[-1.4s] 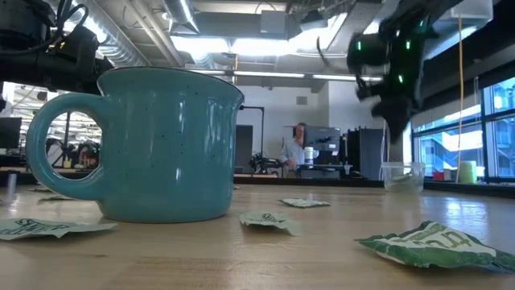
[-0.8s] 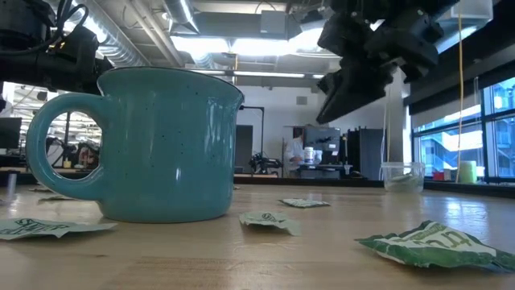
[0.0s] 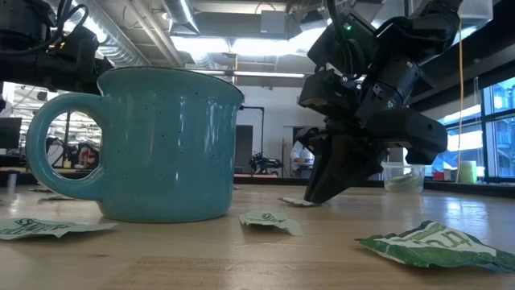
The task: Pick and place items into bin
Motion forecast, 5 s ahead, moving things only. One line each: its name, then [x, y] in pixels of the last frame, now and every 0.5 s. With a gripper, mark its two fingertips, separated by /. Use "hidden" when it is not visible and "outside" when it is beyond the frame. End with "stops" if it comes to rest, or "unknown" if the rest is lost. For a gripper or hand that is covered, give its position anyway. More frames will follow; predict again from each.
pale green sweetener packet: [303, 202] [337, 164] [372, 125] [395, 134] [405, 169] [404, 173] stops
robot's left gripper: [147, 90]/[148, 88] [147, 90]/[148, 88] [147, 90]/[148, 88] [147, 90]/[148, 88] [147, 90]/[148, 88] [148, 90]/[148, 87] [150, 85]/[150, 81] [99, 126]/[103, 126] [74, 156]/[80, 159] [70, 174]/[76, 177] [61, 184]/[66, 187]
robot's right gripper: [315, 203]/[309, 201] [314, 192]/[314, 192] [359, 106]/[359, 106] [405, 137]/[405, 137] [407, 166]/[408, 166] [385, 144]/[390, 143] [344, 99]/[346, 103] [343, 99]/[346, 103] [343, 100]/[346, 103] [346, 103]/[348, 106] [348, 105]/[350, 109]

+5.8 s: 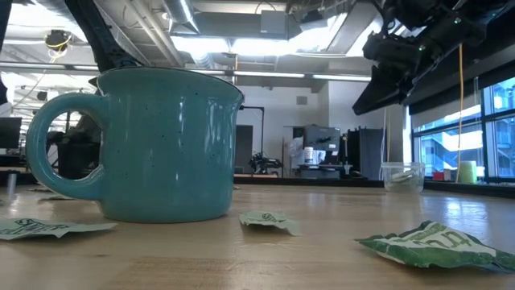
pale green sweetener packet: hidden hidden hidden [247, 94] [271, 60] [280, 53] [287, 58] [317, 84] [391, 135] [396, 148] [400, 161]
robot's left gripper: [60, 187]/[62, 187] [78, 176]/[78, 176] [177, 130]/[177, 129] [243, 85]/[243, 85] [263, 54]/[263, 54] [269, 45]/[269, 45] [275, 51]/[275, 51] [264, 104]/[261, 102] [233, 140]/[233, 138] [226, 143]/[226, 141] [225, 144]/[224, 142]
robot's right gripper: [354, 110]/[355, 113] [354, 108]/[355, 111] [345, 95]/[344, 98] [305, 76]/[302, 78] [292, 69]/[287, 76] [292, 56]/[287, 65] [291, 56]/[290, 59] [320, 93]/[320, 93] [408, 141]/[408, 141] [403, 163]/[404, 163] [405, 157]/[410, 154]

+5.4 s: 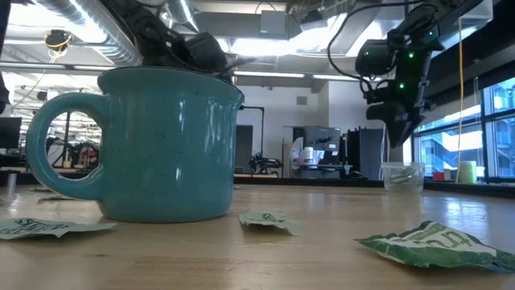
pale green sweetener packet: [228, 188] hidden hidden [258, 140] [297, 102] [304, 93] [305, 93] [308, 96] [329, 112] [387, 140] [393, 151]
robot's left gripper: [227, 153]/[227, 151] [227, 184]/[226, 185] [222, 184]/[222, 184] [261, 139]/[261, 139] [294, 106]/[294, 106] [302, 93]/[302, 93] [303, 91]/[304, 91] [305, 88]/[305, 89] [271, 113]/[271, 116] [205, 123]/[204, 123] [188, 133]/[186, 132]
robot's right gripper: [393, 148]/[399, 146] [392, 147]/[398, 145] [391, 148]/[396, 146] [322, 110]/[325, 116] [306, 76]/[308, 95] [303, 75]/[307, 95] [305, 83]/[307, 91] [306, 86]/[306, 87] [328, 106]/[328, 107] [385, 136]/[385, 136] [395, 156]/[395, 156]

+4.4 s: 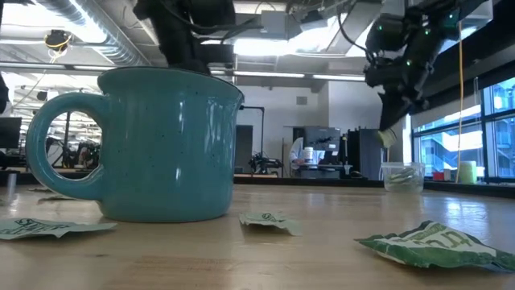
pale green sweetener packet: [386, 138] [392, 149] [397, 160] [402, 171] stops
pale green sweetener packet: hidden hidden hidden hidden hidden hidden hidden [251, 101] [262, 80] [266, 73] [268, 70]
robot's left gripper: [211, 125]/[210, 126] [193, 129]/[191, 128] [160, 147]/[158, 147] [155, 167]/[155, 168] [157, 179]/[157, 180] [151, 190]/[150, 191] [168, 172]/[168, 172] [237, 120]/[237, 120] [256, 90]/[257, 90] [261, 78]/[261, 78] [263, 80]/[263, 80]
robot's right gripper: [381, 131]/[381, 131] [393, 154]/[393, 154] [398, 155]/[405, 154] [395, 153]/[404, 152] [395, 153]/[404, 152] [395, 154]/[404, 153] [378, 133]/[387, 133] [322, 72]/[326, 84] [290, 48]/[292, 62] [274, 52]/[276, 65] [274, 58]/[275, 61]

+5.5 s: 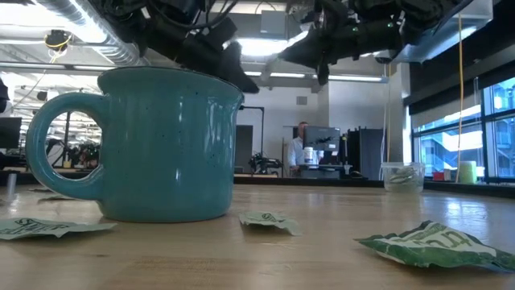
pale green sweetener packet: [270, 68] [354, 97] [390, 143] [394, 156] [399, 159] [394, 168] stops
pale green sweetener packet: [46, 190] [46, 190] [46, 190] [46, 190] [46, 190] [46, 190] [46, 190] [46, 190] [44, 189] [73, 171] [195, 91]
robot's left gripper: [257, 90]/[259, 90] [217, 141]/[218, 141] [172, 151]/[171, 150] [172, 151]/[172, 150] [172, 151]/[172, 150] [171, 151]/[171, 150] [101, 152]/[99, 152] [76, 172]/[72, 172] [65, 189]/[61, 190] [67, 179]/[67, 179] [207, 107]/[207, 107]
robot's right gripper: [279, 56]/[279, 56] [356, 90]/[356, 90] [391, 134]/[391, 134] [397, 147]/[397, 147] [401, 151]/[401, 151] [397, 160]/[401, 161] [393, 152]/[402, 153] [393, 149]/[401, 151] [393, 149]/[402, 151] [392, 145]/[400, 147] [365, 77]/[361, 87]

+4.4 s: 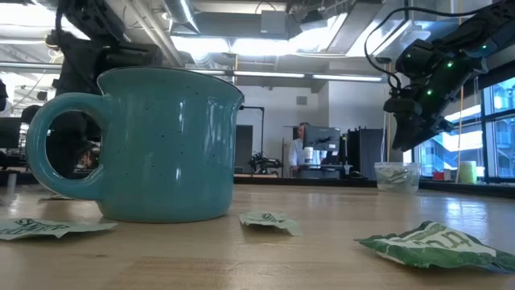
pale green sweetener packet: [48, 187] [170, 107] [256, 43] [277, 19] [283, 20] [286, 22] [302, 42] [350, 100] [384, 140] [392, 160] [395, 171]
robot's left gripper: [63, 186]/[62, 186] [169, 132]/[169, 132] [264, 27]/[263, 27] outside outside [279, 5]/[278, 4] [282, 24]/[274, 18] [267, 100]/[260, 96] [232, 143]/[228, 141] [223, 148]/[219, 146] [222, 149]/[218, 147]
robot's right gripper: [394, 149]/[402, 151] [366, 96]/[367, 105] [355, 35]/[343, 44] [323, 14]/[308, 24] [295, 15]/[282, 27] [292, 16]/[288, 19] [298, 25]/[297, 25] [358, 99]/[358, 99] [386, 139]/[386, 139] [394, 153]/[394, 153] [396, 164]/[397, 164]

